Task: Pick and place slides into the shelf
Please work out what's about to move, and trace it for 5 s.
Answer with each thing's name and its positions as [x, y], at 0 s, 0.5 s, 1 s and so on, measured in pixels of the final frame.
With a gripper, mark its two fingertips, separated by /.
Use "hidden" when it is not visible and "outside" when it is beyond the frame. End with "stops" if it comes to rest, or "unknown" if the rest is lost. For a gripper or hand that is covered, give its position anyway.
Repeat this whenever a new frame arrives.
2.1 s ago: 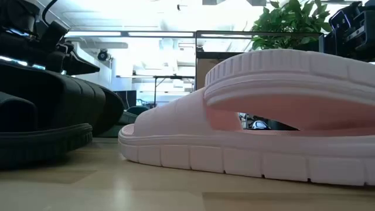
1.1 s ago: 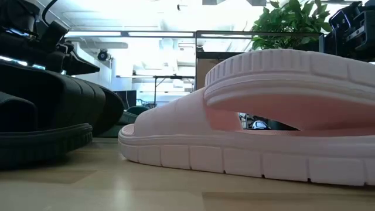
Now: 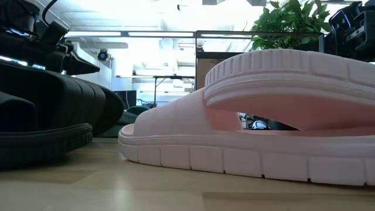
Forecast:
robot's left gripper: [100, 71]/[100, 71] [100, 71]/[100, 71] [101, 70]/[101, 70] [100, 29]/[100, 29] outside outside [118, 51]/[118, 51] [136, 83]/[136, 83] [145, 93]/[138, 97] [147, 106]/[138, 111] [145, 113]/[142, 115]

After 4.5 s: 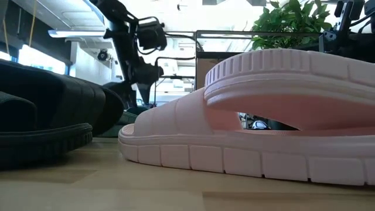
green slide sandal: [134, 119] [134, 119] [130, 97] [146, 69] [177, 47] [209, 26] [230, 37] [234, 56] [235, 57] stops
robot's left gripper: [147, 106]/[138, 111] [145, 113]/[142, 115] [143, 97]/[143, 98] [144, 19]/[144, 19] outside outside [245, 25]/[245, 25] [254, 41]/[254, 41] [255, 43]/[254, 45] [258, 40]/[250, 49] [255, 42]/[242, 56]
robot's right gripper: [292, 60]/[292, 60] [292, 60]/[292, 60] [292, 60]/[292, 60] [292, 60]/[292, 60] [293, 38]/[293, 38] [296, 22]/[296, 22] [303, 0]/[303, 0] [301, 10]/[301, 10] stops

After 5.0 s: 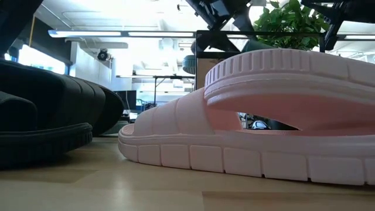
green slide sandal: [107, 126] [107, 126] [107, 126] [107, 126] [107, 126] [107, 126] [107, 126] [107, 126] [107, 126] [111, 86] [147, 29]
robot's left gripper: [255, 42]/[242, 56] [212, 28]/[203, 37] [142, 30]/[139, 34] [99, 74]/[97, 78] [85, 101]/[85, 107] [86, 101]/[86, 106] [71, 111]/[71, 118] [77, 109]/[77, 116] [79, 111]/[79, 112] [103, 74]/[103, 74] [144, 12]/[144, 12]
robot's right gripper: [301, 10]/[300, 10] [301, 10]/[300, 10] [300, 11]/[300, 11] [299, 14]/[299, 14] [300, 13]/[300, 13] [303, 12]/[303, 12] [306, 9]/[306, 9] [307, 8]/[307, 8] stops

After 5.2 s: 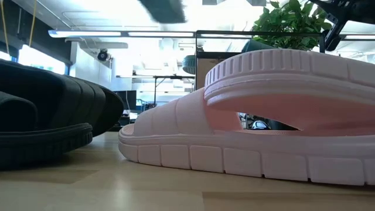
green slide sandal: [161, 6] [187, 11] [205, 39] [218, 58] [223, 63] [225, 67] stops
robot's left gripper: outside outside [212, 38]/[212, 38] [229, 45]/[229, 45] [233, 42]/[233, 42] [236, 51]/[236, 51] [237, 53]/[237, 53] [242, 55]/[240, 58] [242, 55]/[237, 61] [235, 61]/[229, 68] [219, 45]/[214, 50]
robot's right gripper: [308, 6]/[308, 6] [308, 6]/[308, 6] outside [303, 3]/[303, 3] [302, 6]/[302, 6] [302, 7]/[302, 8] [301, 8]/[301, 8] [299, 14]/[299, 14] stops

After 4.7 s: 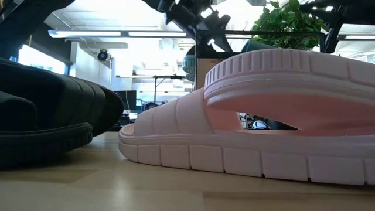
black slide sandal: [36, 135] [36, 135] [36, 135] [36, 135] [36, 135] [36, 135] [36, 135] [34, 116] [35, 128] [35, 135] [35, 135]
robot's left gripper: [232, 53]/[226, 60] [205, 35]/[201, 37] outside outside outside outside outside outside outside outside outside
robot's right gripper: [299, 16]/[299, 16] [302, 10]/[302, 10] outside outside outside outside outside [321, 3]/[321, 3] [321, 4]/[321, 4] [321, 7]/[321, 7] [321, 7]/[321, 7]

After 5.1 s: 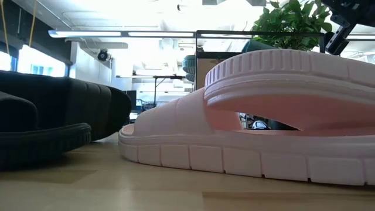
black slide sandal: [64, 107] [60, 108] [60, 108] [61, 108] [61, 108] [61, 108] [61, 108] [61, 108] [61, 107] [73, 69] [79, 19]
robot's left gripper: outside outside outside outside outside outside outside outside outside outside [34, 7]/[35, 4]
robot's right gripper: [321, 7]/[321, 7] [320, 8]/[320, 8] [319, 9]/[319, 9] [319, 8]/[319, 8] [320, 10]/[320, 10] [319, 14]/[319, 15] stops

